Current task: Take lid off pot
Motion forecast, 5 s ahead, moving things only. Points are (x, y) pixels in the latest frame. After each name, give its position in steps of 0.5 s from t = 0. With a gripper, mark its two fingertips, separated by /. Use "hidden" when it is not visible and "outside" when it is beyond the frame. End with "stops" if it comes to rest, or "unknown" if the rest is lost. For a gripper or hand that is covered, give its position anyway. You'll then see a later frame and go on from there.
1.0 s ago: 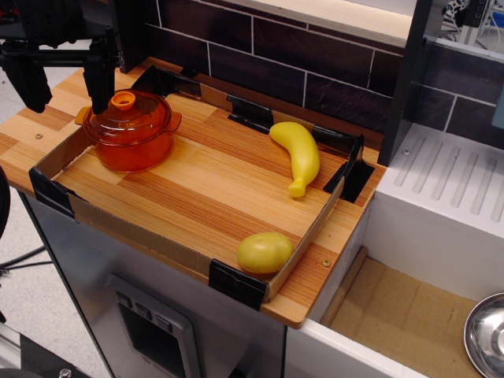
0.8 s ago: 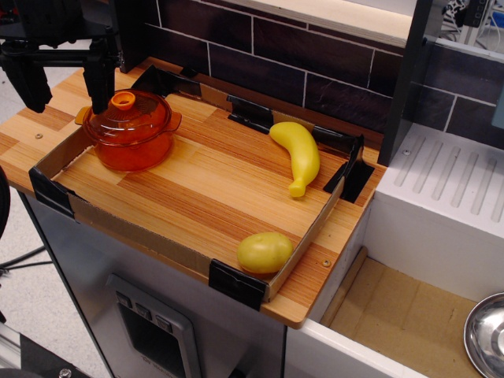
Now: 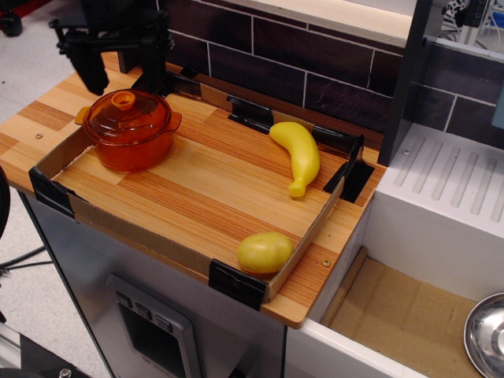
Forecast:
orange transparent pot lid: (127, 117) (127, 117) (127, 117) (128, 117) (128, 113) (136, 92) (186, 118) (195, 159) (202, 191) stops
black robot gripper: (99, 94)/(155, 93) (100, 96)/(155, 95) (95, 98)/(150, 98) (104, 107)/(142, 107) (109, 107)/(138, 107) (116, 86)/(147, 85) (164, 113)/(198, 112) (174, 153)/(210, 153) (176, 176)/(235, 177) (150, 119)/(215, 120) (111, 55)/(183, 53)

